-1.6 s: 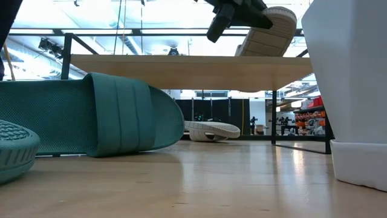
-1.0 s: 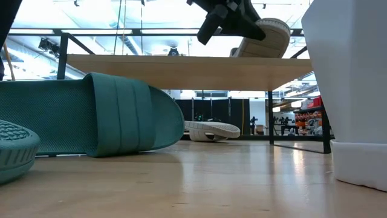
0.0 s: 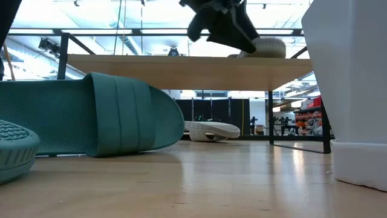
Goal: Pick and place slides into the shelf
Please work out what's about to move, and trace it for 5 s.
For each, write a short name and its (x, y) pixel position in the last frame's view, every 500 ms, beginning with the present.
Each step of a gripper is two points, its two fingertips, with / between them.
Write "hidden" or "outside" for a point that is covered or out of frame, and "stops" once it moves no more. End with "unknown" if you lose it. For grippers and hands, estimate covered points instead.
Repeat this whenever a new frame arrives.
robot's left gripper: (256, 40)/(252, 49) (240, 30)/(239, 32) (208, 13)/(216, 4) (189, 28)/(196, 22) (184, 37)/(191, 30) (177, 58)/(183, 52) (171, 93)/(177, 87) (170, 104)/(176, 99) (171, 108)/(177, 102) (174, 118)/(180, 113) (173, 118)/(179, 114)

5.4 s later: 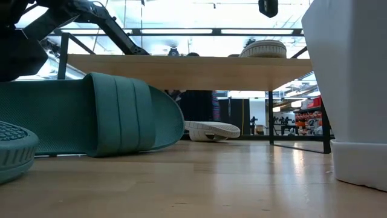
beige slide sandal: (207, 130) (207, 130) (207, 130) (207, 130) (206, 130) (205, 131) (205, 131) (204, 130) (206, 132) (206, 132) (199, 117)
green slide sandal: (16, 151) (15, 148) (14, 143) (13, 142) (14, 145) (14, 148) stops
robot's left gripper: (173, 123)/(181, 117) (173, 123)/(184, 115) (173, 124)/(184, 116) (175, 124)/(186, 115) (178, 128)/(190, 122) (192, 119)/(192, 119) (188, 110)/(191, 107) (181, 117)/(194, 106) (186, 134)/(201, 123) (190, 133)/(195, 130) (191, 112)/(195, 109)

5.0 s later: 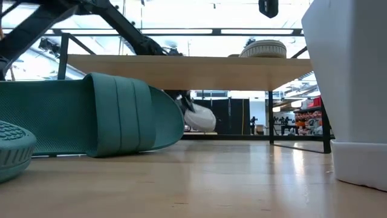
beige slide sandal: (199, 117) (189, 62) (208, 32) (204, 5) (196, 1) (197, 0) (200, 0) (202, 1) (203, 2) (204, 2) (208, 3)
robot's left gripper: (191, 112)/(195, 109) (181, 59)/(184, 58) (193, 27)/(194, 30) outside/(195, 4) outside outside outside outside outside outside outside

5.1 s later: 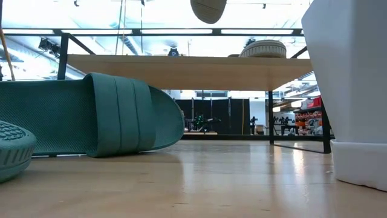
beige slide sandal: (209, 3) (210, 8) (201, 19) (198, 28) (200, 29) (196, 30) (192, 33) (188, 38) (191, 40) (194, 44) (197, 42)
robot's left gripper: outside outside outside outside outside outside (149, 1)/outside (147, 2)/outside stops
robot's right gripper: outside outside outside outside outside outside outside outside outside outside/(174, 1) outside

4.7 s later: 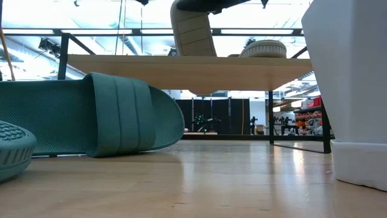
beige slide sandal: (196, 46) (198, 40) (210, 43) (210, 48) (212, 49) (214, 51) (217, 54) stops
robot's left gripper: (146, 3)/outside (146, 6)/(149, 2) (146, 7)/(148, 4) (147, 6)/(149, 2) (148, 5)/(150, 2) (148, 6)/(150, 3) (151, 10)/(154, 7) (159, 13)/(162, 10) (161, 14)/(164, 10) (171, 39)/(173, 35) (179, 41)/(181, 37)
robot's right gripper: outside outside outside outside (194, 1)/(193, 3) (200, 8)/(197, 13) (208, 7)/(201, 20) outside/(200, 8) outside (255, 26)/(255, 32) (267, 55)/(271, 60)

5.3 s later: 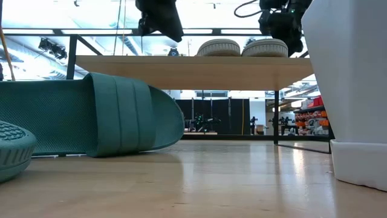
robot's left gripper: (179, 40)/(181, 36) (178, 45)/(180, 40) (191, 60)/(192, 56) (197, 57)/(199, 53) (183, 58)/(185, 53) (147, 18)/(148, 14) outside outside outside outside outside
robot's right gripper: (271, 57)/(275, 62) (274, 60)/(278, 64) (274, 60)/(277, 64) (271, 60)/(275, 63) (269, 58)/(272, 62) (266, 57)/(269, 61) (261, 54)/(264, 59) (260, 52)/(262, 58) (271, 10)/(265, 22) outside outside

